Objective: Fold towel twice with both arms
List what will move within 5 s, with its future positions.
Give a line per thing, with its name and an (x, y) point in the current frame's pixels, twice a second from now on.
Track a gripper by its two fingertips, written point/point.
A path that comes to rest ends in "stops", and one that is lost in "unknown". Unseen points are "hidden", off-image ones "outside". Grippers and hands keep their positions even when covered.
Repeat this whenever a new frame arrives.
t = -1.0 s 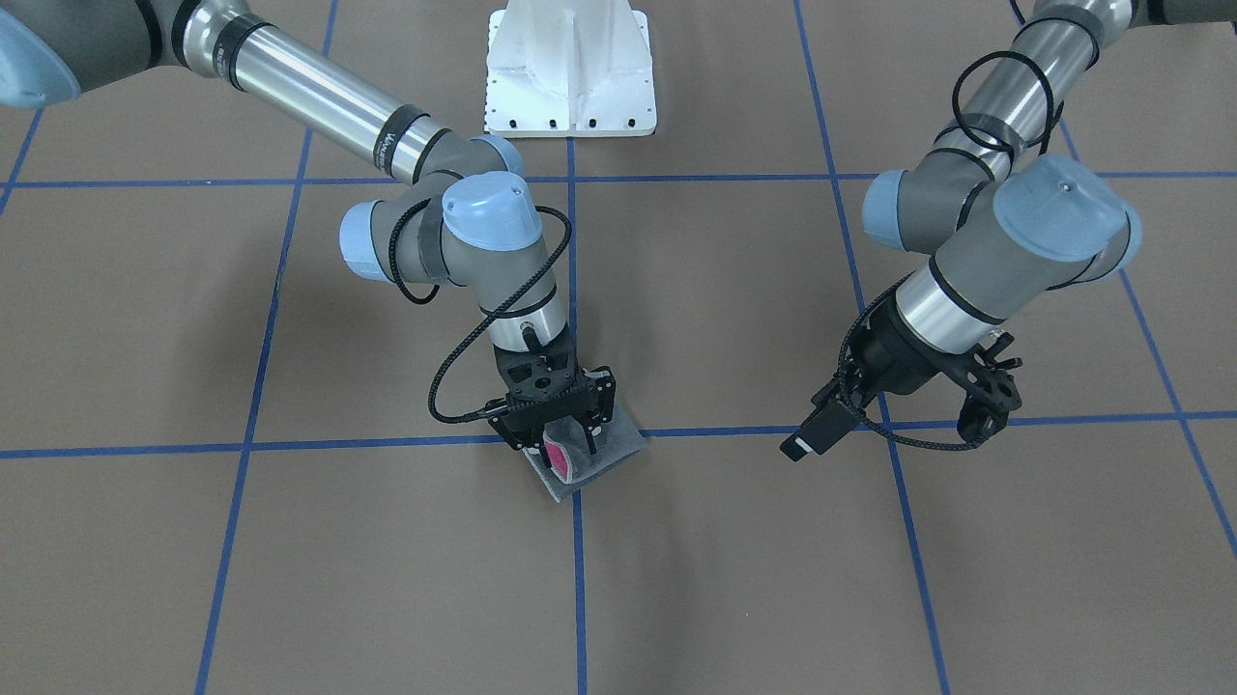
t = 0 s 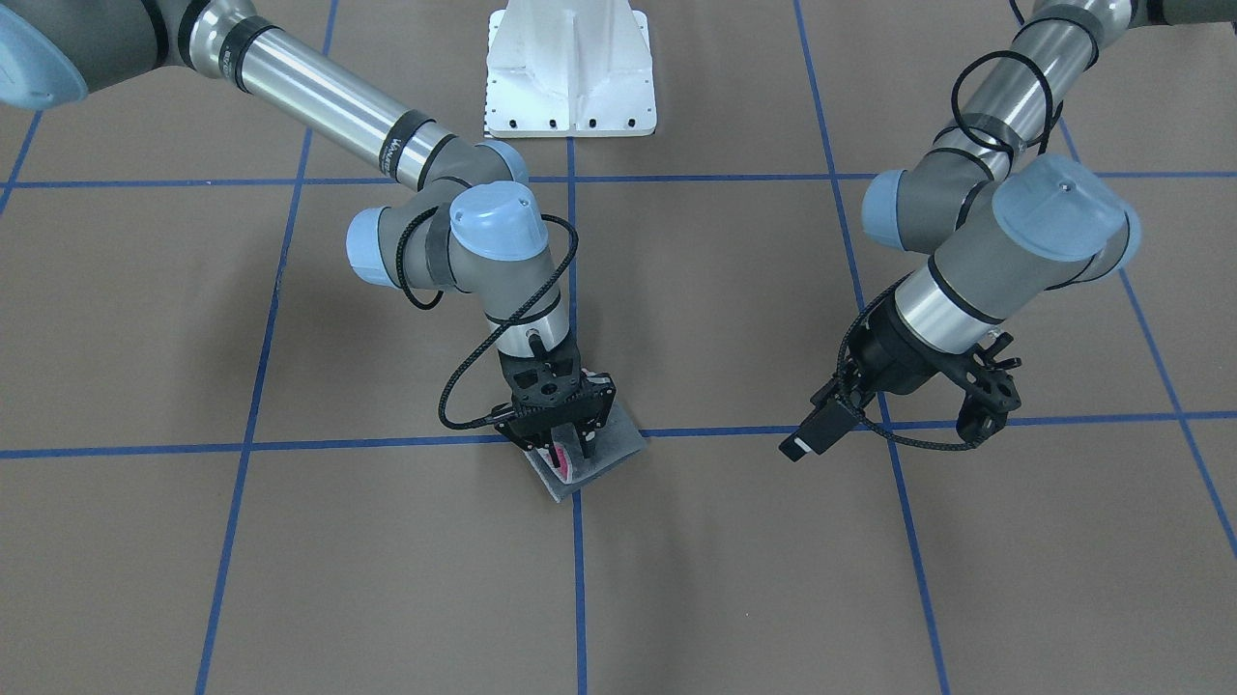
gray and pink folded towel: (582, 438) (582, 438) (563, 453) (542, 469) (517, 481) stops
robot's left gripper: (815, 410)/(786, 453) (814, 410)/(785, 453) (811, 409)/(782, 452) (810, 409)/(781, 452) (809, 409)/(780, 452) (811, 405)/(781, 447) (823, 402)/(795, 444) (877, 393)/(838, 420) (1075, 391)/(1017, 393) outside/(1188, 346) outside/(1201, 303)
robot's right gripper: (585, 459)/(563, 467) (568, 467)/(568, 468) (546, 490)/(545, 490) (514, 511)/(514, 512) (476, 520)/(475, 521) (435, 491)/(380, 509) (373, 466)/(295, 486) (199, 464)/(120, 470) (11, 437)/outside outside outside

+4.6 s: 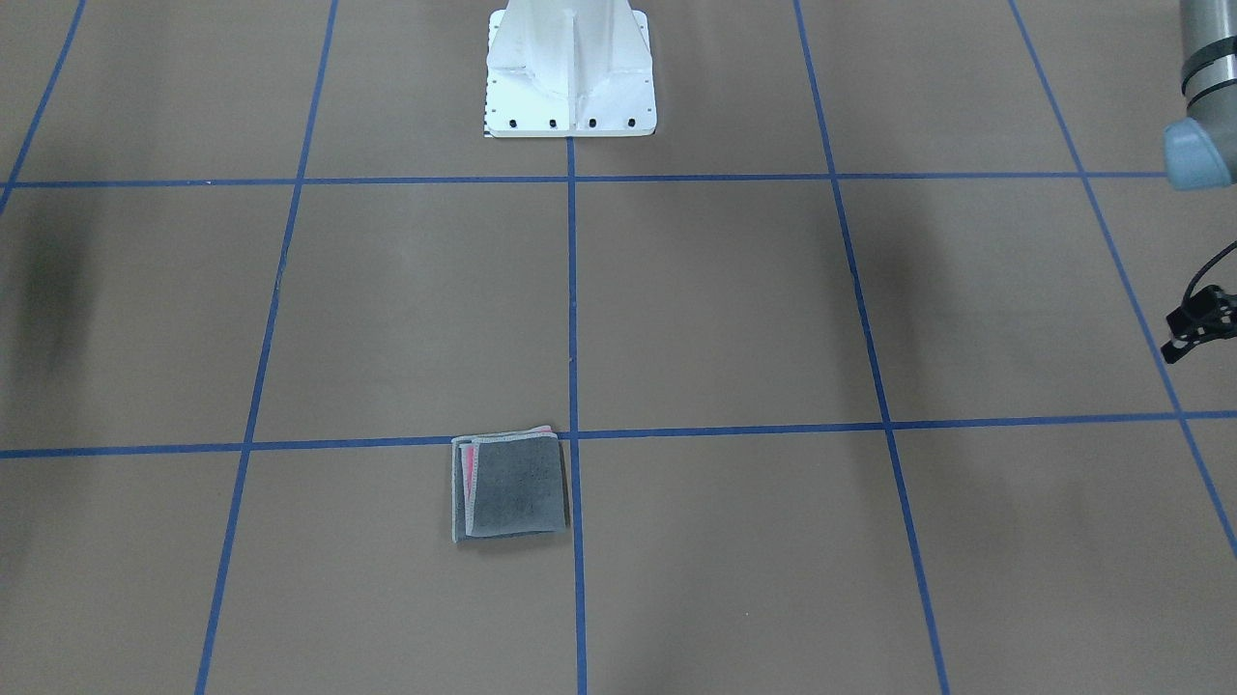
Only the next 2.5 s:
robot's left gripper: outside/(1197, 337) outside/(1201, 300) outside/(1204, 280) stops

